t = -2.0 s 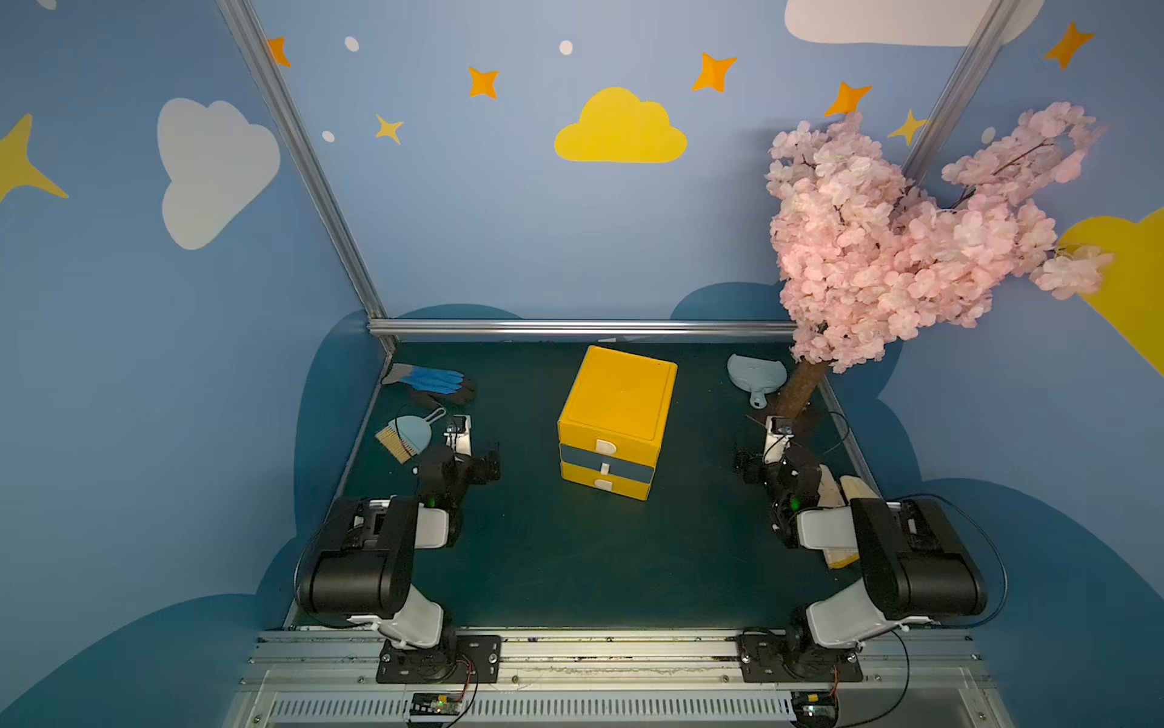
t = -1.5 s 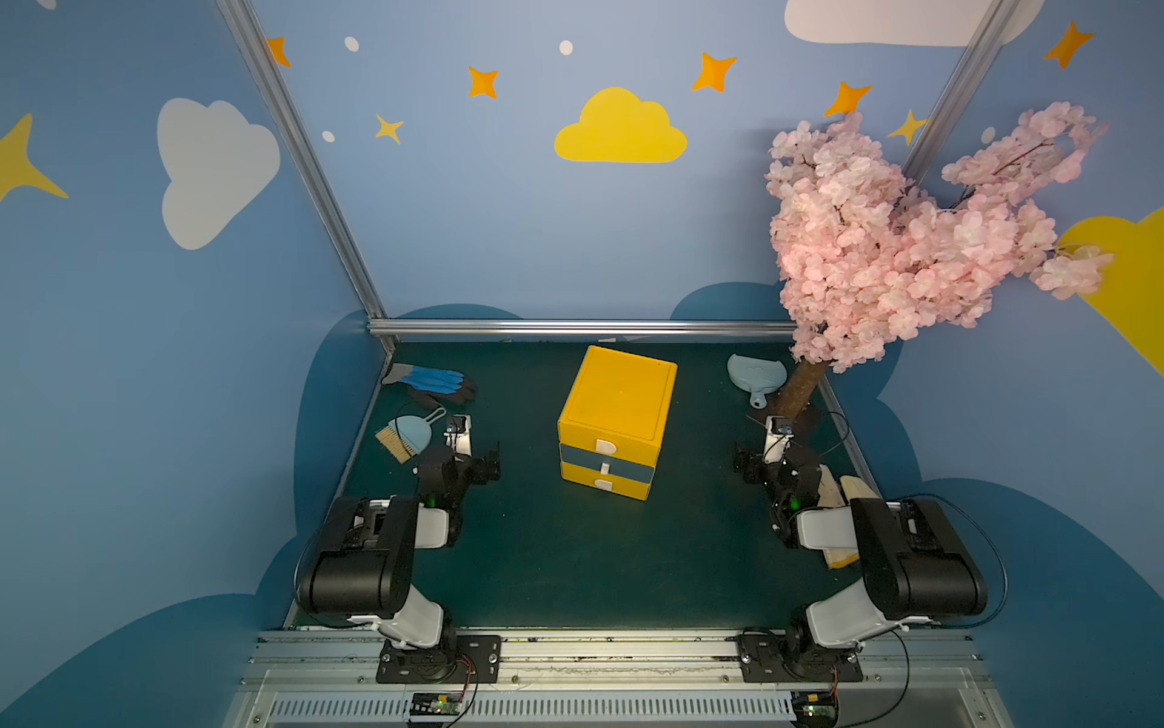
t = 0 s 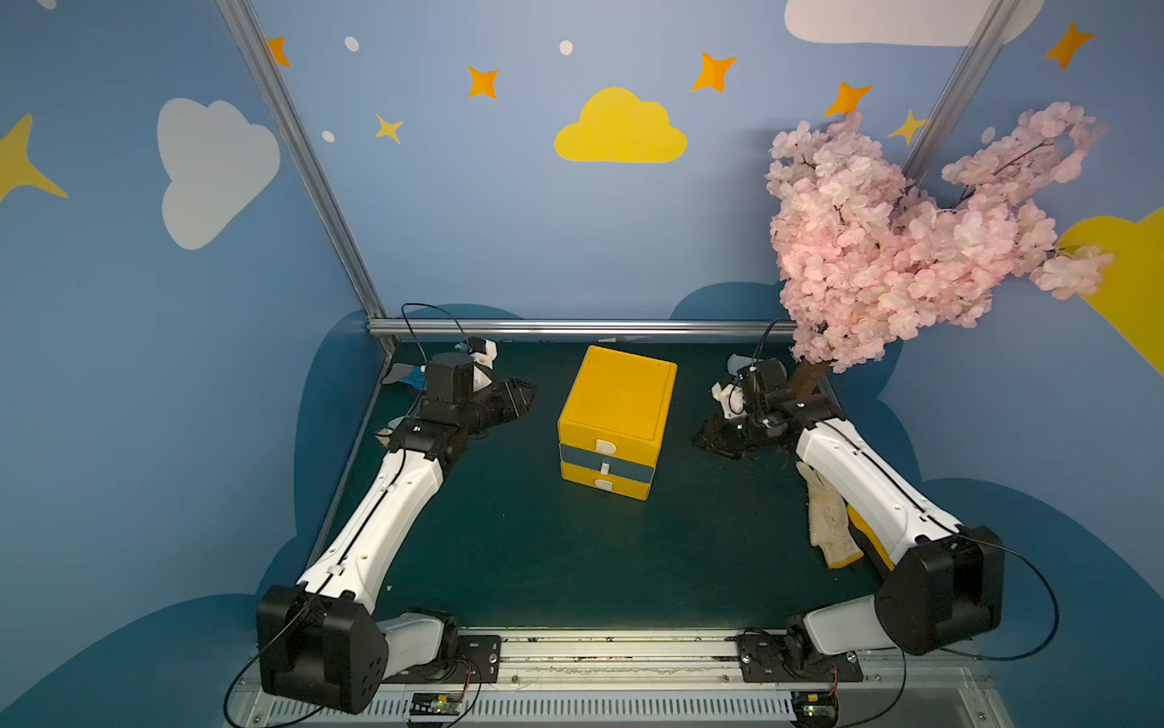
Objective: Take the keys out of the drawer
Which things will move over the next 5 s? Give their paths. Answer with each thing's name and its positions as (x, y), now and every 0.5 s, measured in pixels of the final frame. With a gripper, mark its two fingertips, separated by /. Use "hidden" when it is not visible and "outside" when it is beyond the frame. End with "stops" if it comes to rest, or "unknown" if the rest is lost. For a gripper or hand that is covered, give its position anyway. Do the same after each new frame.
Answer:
left gripper: (533, 395)/(527, 382) (551, 410)/(547, 396) (561, 418)/(558, 403) (569, 413)/(570, 398) (574, 411)/(574, 397) (559, 403)/(556, 391) (601, 453)/(596, 442) (620, 462)/(612, 451) (629, 456)/(617, 445) (638, 451)/(623, 440) (636, 446)/(625, 439)
right gripper: (693, 442)/(698, 433) (672, 457)/(676, 448) (666, 440)/(670, 431) (676, 412)/(678, 404) (680, 397)/(682, 390) (683, 377)/(686, 370) (672, 383)/(676, 376) (668, 393)/(671, 385) (666, 401)/(670, 394) (664, 410)/(668, 402) (664, 411)/(667, 404)

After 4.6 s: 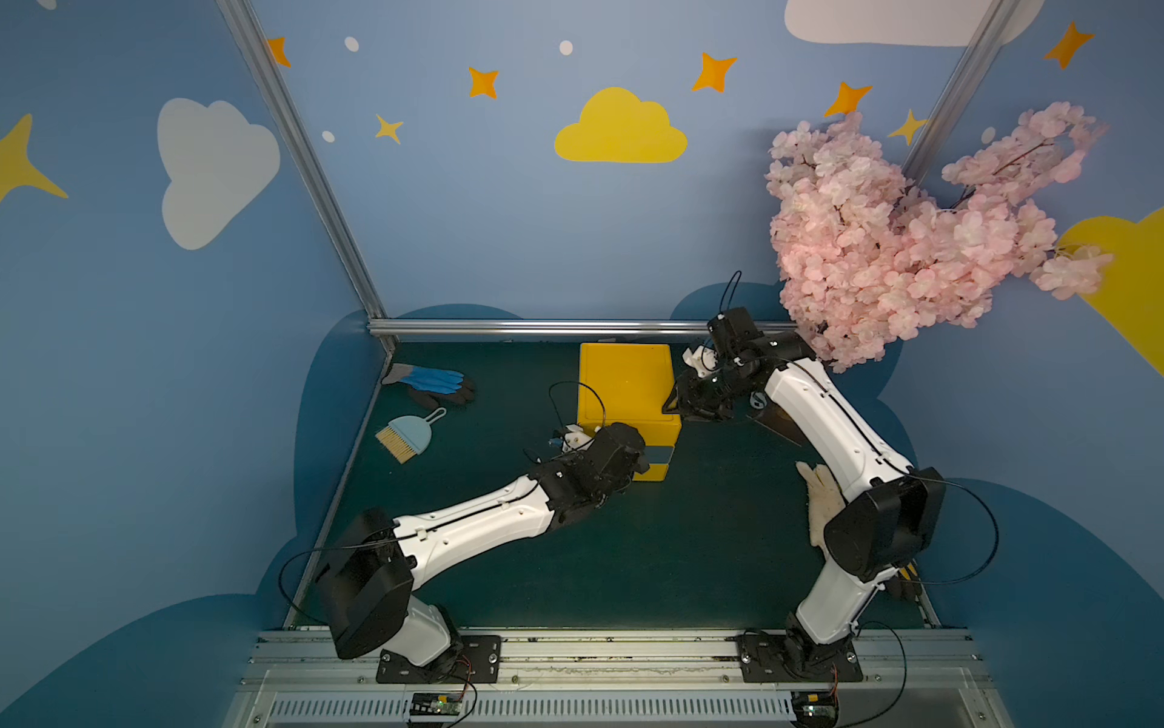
yellow drawer with white handle: (628, 404) (628, 404) (628, 404) (628, 412) (629, 424) (631, 444) (631, 444) (631, 446) (633, 456) stops
left gripper: (640, 450)/(624, 439) (635, 445)/(625, 439) (631, 442)/(626, 439) (632, 450)/(626, 446) (635, 462)/(628, 459) (642, 515)/(631, 504) (638, 510)/(628, 497) (635, 493)/(628, 488) (632, 510)/(625, 503) (619, 527)/(614, 517) (606, 484)/(599, 475)
right gripper: (664, 411)/(667, 404) (664, 411)/(667, 404) (664, 412)/(667, 405) (664, 413)/(667, 406) (664, 413)/(667, 406) (667, 409)/(671, 402) (669, 408)/(673, 400) (668, 412)/(671, 405) (669, 416)/(673, 409) (674, 421)/(677, 414) (686, 440)/(689, 432)

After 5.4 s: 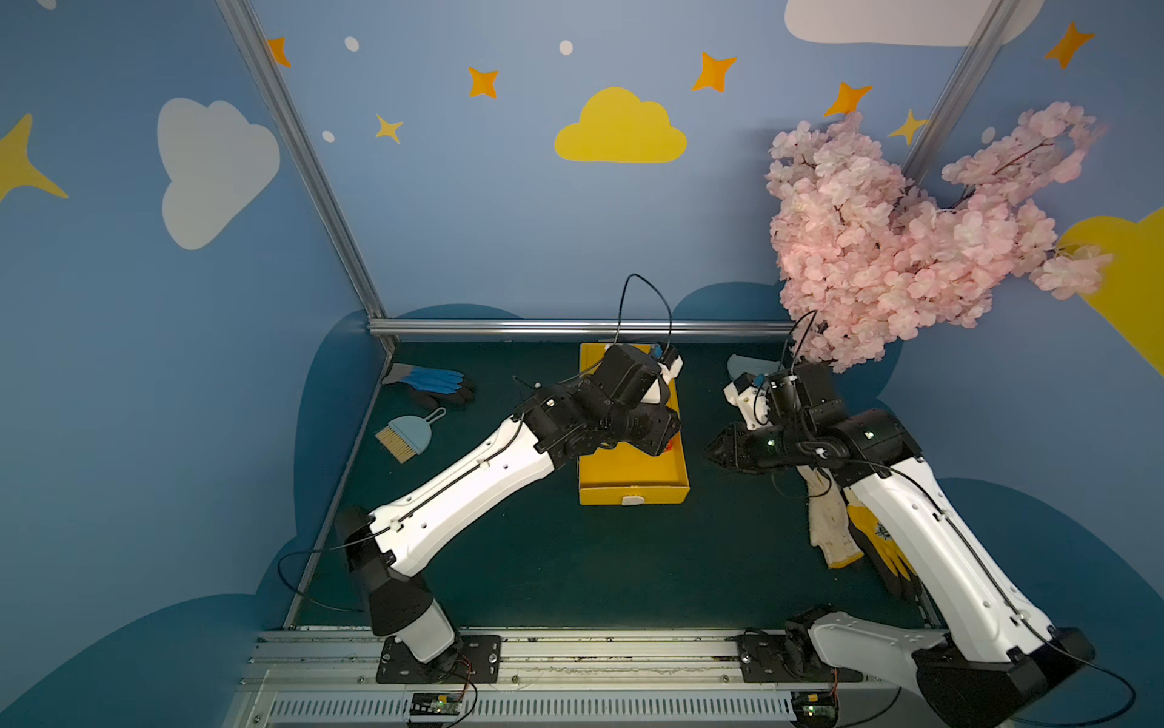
key with red tag: (664, 439) hidden hidden hidden hidden hidden hidden (675, 433) (635, 431) hidden hidden
left gripper: (671, 442)/(658, 439) (673, 468)/(658, 460) (670, 455)/(656, 450) (669, 450)/(657, 446) (672, 451)/(662, 447) (674, 453)/(666, 449) (672, 450)/(666, 448) (673, 441)/(667, 439) (635, 439)/(629, 435) (535, 513)/(529, 511) (511, 542)/(506, 541)
right gripper: (709, 460)/(711, 451) (698, 459)/(700, 450) (696, 456)/(698, 448) (696, 455)/(698, 448) (700, 456)/(702, 448) (706, 457)/(707, 450) (706, 457)/(707, 450) (700, 442)/(703, 435) (673, 440)/(677, 433) (642, 455)/(640, 448) (629, 464)/(628, 457)

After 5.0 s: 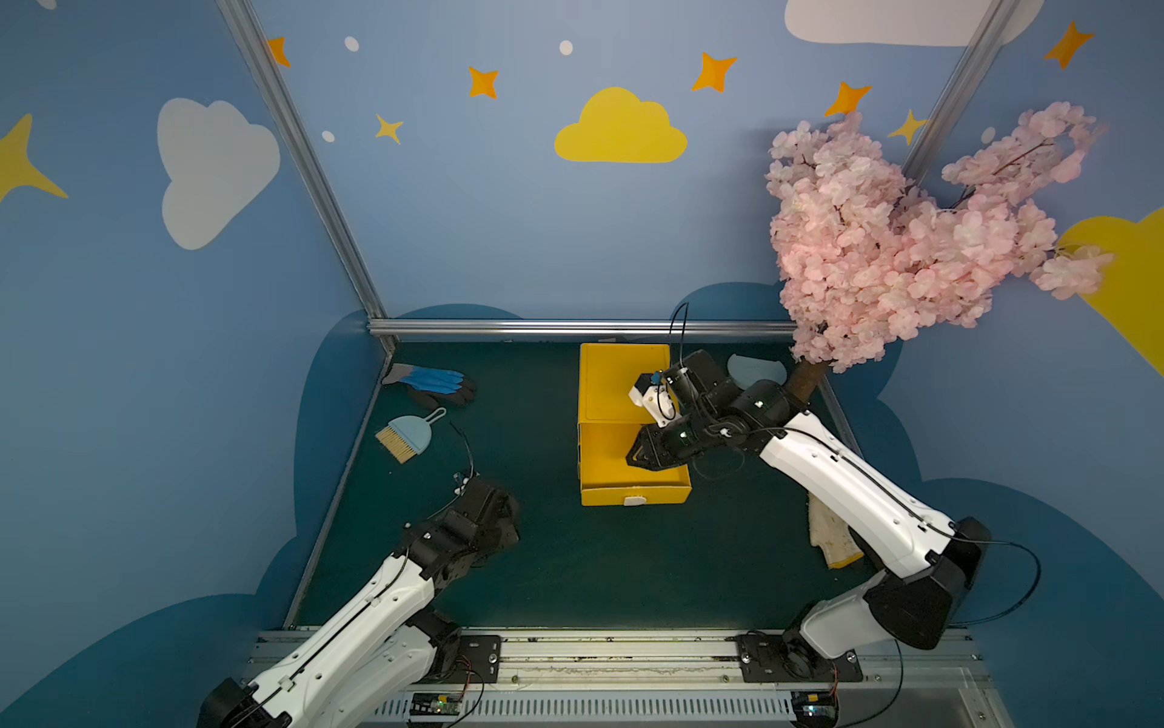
left gripper: (511, 542)/(506, 541) (523, 511)/(512, 506) (563, 439)/(558, 426) (580, 424)/(578, 411) (584, 422)/(582, 409) (579, 420)/(577, 408) (574, 421)/(572, 408) (572, 422)/(570, 409) (568, 428)/(566, 415) (563, 434)/(561, 421) (558, 438)/(556, 425)
right gripper: (629, 464)/(628, 457) (635, 446)/(631, 439) (656, 435)/(654, 427) (635, 473)/(631, 466) (626, 494)/(622, 489) (622, 491)/(618, 484) (641, 473)/(634, 466) (674, 460)/(663, 454) (680, 460)/(669, 456) (683, 472)/(671, 467) (686, 476)/(672, 470)

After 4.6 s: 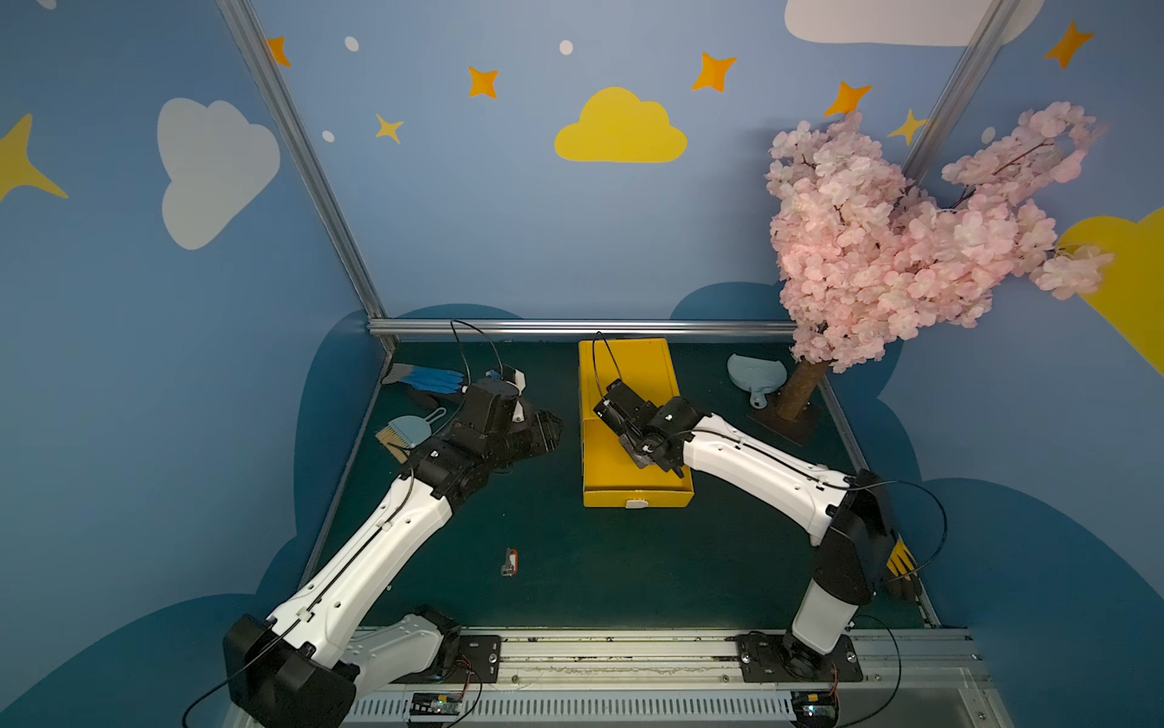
left gripper: (562, 435)/(560, 422) (557, 439)/(555, 426) (551, 443)/(550, 430) (550, 445)/(548, 432) (551, 446)/(549, 433) (558, 446)/(556, 433) (561, 444)/(559, 431) (562, 439)/(560, 426) (572, 444)/(572, 431) (588, 458)/(590, 444) (589, 464)/(591, 451)
right gripper: (684, 475)/(671, 470) (686, 477)/(673, 470) (688, 478)/(674, 471) (690, 477)/(674, 470) (691, 475)/(672, 468) (691, 472)/(669, 464) (688, 462)/(663, 456) (682, 460)/(661, 454) (678, 464)/(663, 456) (673, 457)/(658, 455) (669, 457)/(658, 455)

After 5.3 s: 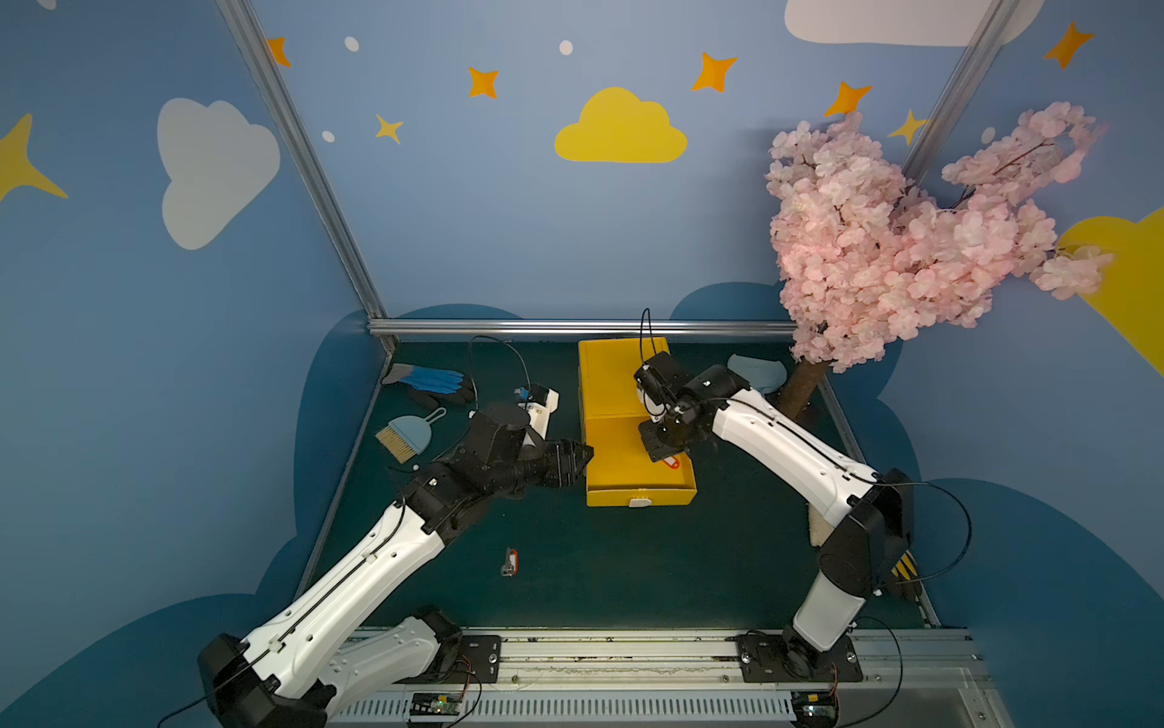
yellow drawer with white handle: (638, 460) (638, 460) (638, 460) (638, 460) (638, 460) (638, 460) (638, 460) (637, 452) (633, 427) (628, 403) (625, 399)
silver key with red and white tag: (667, 457) hidden (609, 471) (593, 608) stops
left gripper: (591, 460)/(593, 448) (589, 459)/(591, 446) (557, 464)/(557, 448) (509, 506)/(507, 488) (524, 505)/(523, 488) (544, 499)/(544, 482) (555, 483)/(555, 466) (562, 473)/(562, 457) (557, 478)/(557, 461) (552, 485)/(552, 468) (553, 493)/(553, 477)
right gripper: (666, 457)/(660, 455) (655, 446)/(649, 444) (613, 459)/(607, 453) (575, 530)/(553, 513) (610, 538)/(586, 518) (658, 566)/(635, 542) (672, 546)/(654, 525) (673, 523)/(659, 505) (655, 490)/(642, 472) (643, 460)/(632, 443) (638, 438)/(628, 420)

